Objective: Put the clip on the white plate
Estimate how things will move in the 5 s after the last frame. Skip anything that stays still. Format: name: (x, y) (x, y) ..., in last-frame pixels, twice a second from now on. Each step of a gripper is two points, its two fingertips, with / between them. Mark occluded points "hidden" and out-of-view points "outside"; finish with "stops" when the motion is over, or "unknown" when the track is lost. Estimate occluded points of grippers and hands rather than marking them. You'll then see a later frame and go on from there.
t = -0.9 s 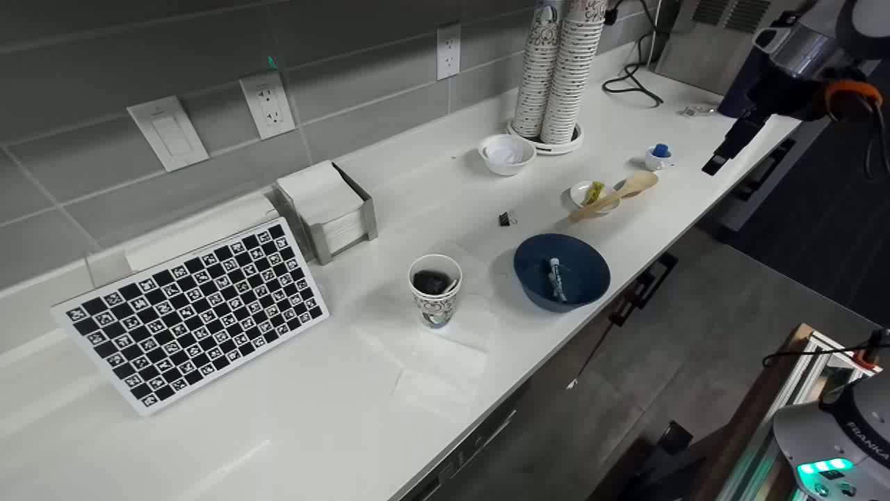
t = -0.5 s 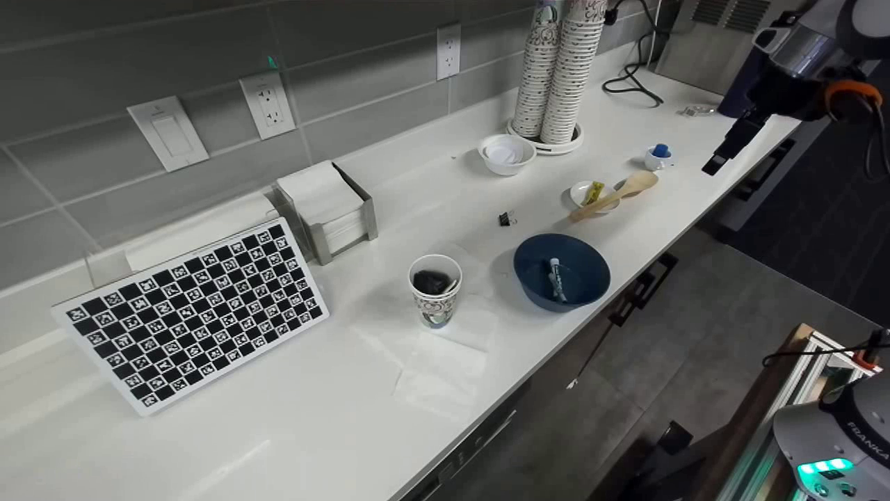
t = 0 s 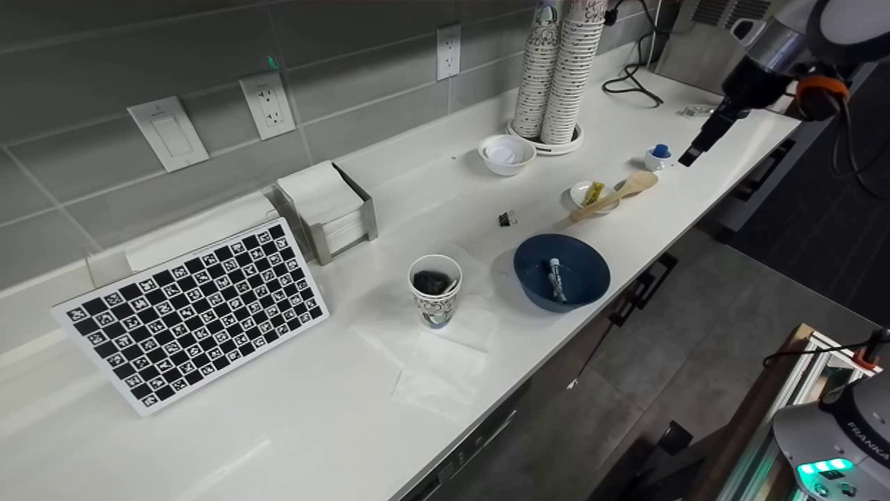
gripper: (697, 144)/(683, 162) (630, 141)/(614, 156) (553, 152)/(545, 167) (555, 170)/(541, 180) (551, 195)/(529, 194) (552, 197)/(529, 194) (542, 200)/(518, 195) (528, 208)/(506, 203) (517, 217)/(502, 213) (510, 219)/(504, 218) (508, 212)/(507, 211)

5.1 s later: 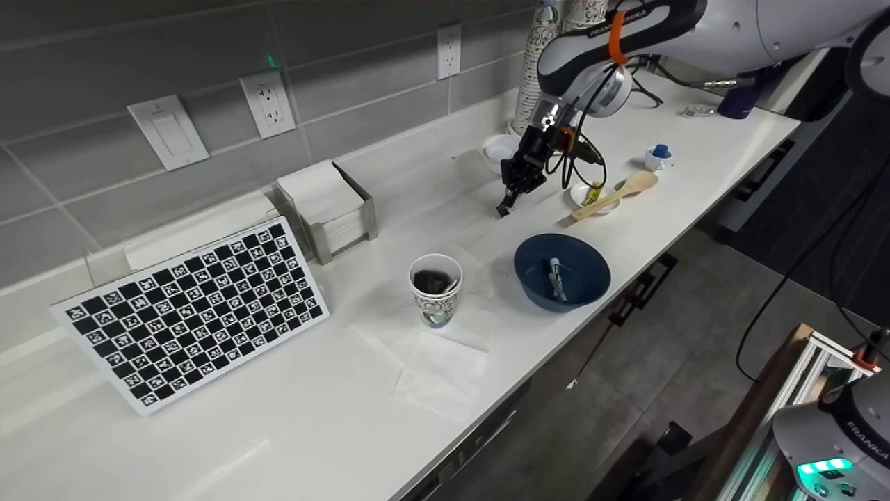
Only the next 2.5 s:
black binder clip: (505, 209) (536, 204) (567, 198) (581, 195) (591, 193) (589, 192)
gripper: (509, 207)/(508, 207) (532, 177)/(531, 176) (571, 195)/(570, 195) (598, 186)/(597, 186) (606, 181)/(601, 179) (608, 184)/(586, 177)

